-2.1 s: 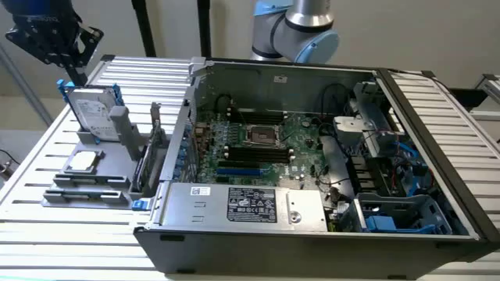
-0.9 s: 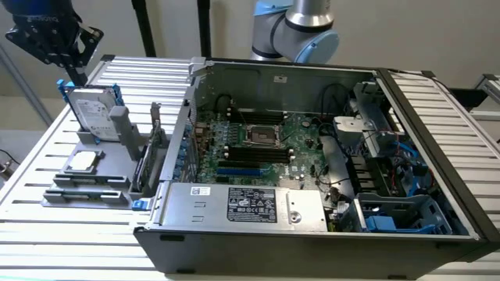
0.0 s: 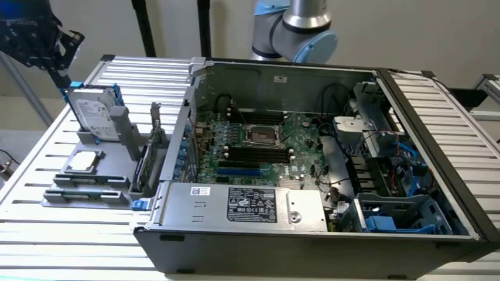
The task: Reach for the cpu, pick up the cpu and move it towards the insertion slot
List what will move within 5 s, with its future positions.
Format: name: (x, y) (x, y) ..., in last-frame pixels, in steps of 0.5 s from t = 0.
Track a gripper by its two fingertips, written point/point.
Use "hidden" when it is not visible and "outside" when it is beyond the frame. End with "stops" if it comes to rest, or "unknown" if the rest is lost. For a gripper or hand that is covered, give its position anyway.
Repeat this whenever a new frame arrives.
gripper: (65, 87)/(64, 87) (53, 90)/(53, 90) (43, 91)/(43, 91) (43, 91)/(42, 91) (43, 91)/(42, 91) (43, 91)/(42, 91) (49, 91)/(36, 90) (55, 90)/(29, 90) (58, 90)/(23, 89) (59, 96)/(20, 94) (61, 104)/(22, 102)

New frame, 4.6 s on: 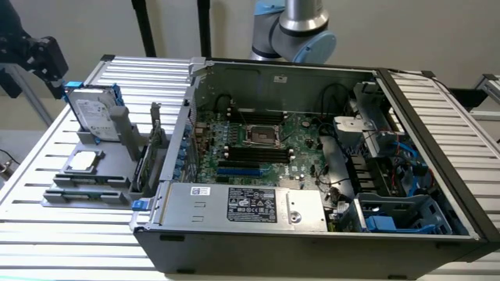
gripper: (59, 98)/(20, 96) (63, 105)/(24, 104) (71, 109)/(33, 108) (74, 112)/(36, 111) (77, 115)/(40, 114) (80, 117)/(44, 117) (82, 120)/(47, 119) (85, 123)/(50, 122) (86, 126)/(52, 125) (87, 129)/(53, 129) (87, 133)/(54, 132)

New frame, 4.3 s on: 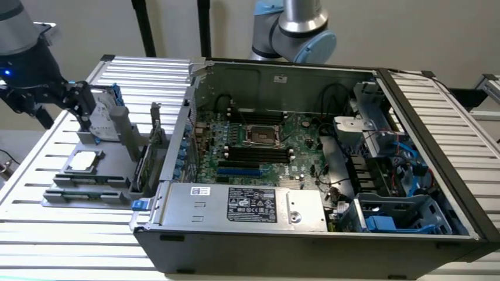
gripper: (86, 128)/(52, 127) (87, 131)/(54, 131) (88, 134)/(55, 134) (89, 138)/(56, 137) (90, 141)/(58, 140) (91, 144)/(59, 143) (92, 146)/(61, 146) (94, 149)/(63, 149) (94, 153)/(63, 152) (94, 156)/(64, 155) (95, 158)/(65, 157)

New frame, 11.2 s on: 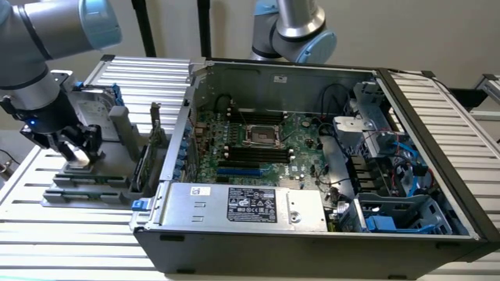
square silver CPU: (80, 158) (77, 154) (73, 148) (68, 140) (66, 133) (68, 126) (72, 118) (80, 108) (88, 100) (97, 92) (110, 88)
gripper: (93, 160)/(73, 159) (91, 156)/(70, 156) (87, 150)/(66, 149) (83, 143)/(61, 142) (81, 136)/(58, 135) (83, 128)/(59, 126) (88, 119)/(64, 118) (96, 110)/(70, 109) (104, 101)/(78, 99) (114, 93)/(87, 91) (126, 88)/(98, 87)

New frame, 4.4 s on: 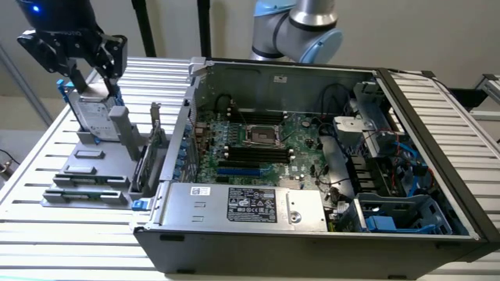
square silver CPU: (95, 93) (107, 89) (120, 85) (135, 84) (149, 83) (164, 83) (178, 83) (192, 83) (206, 83) (220, 83) (233, 82)
gripper: (112, 94)/(85, 93) (123, 89)/(96, 87) (136, 86)/(109, 85) (150, 85)/(122, 83) (164, 84)/(136, 83) (178, 84)/(151, 82) (192, 84)/(164, 82) (205, 84)/(178, 83) (219, 85)/(192, 84) (233, 85)/(206, 84) (245, 85)/(219, 83)

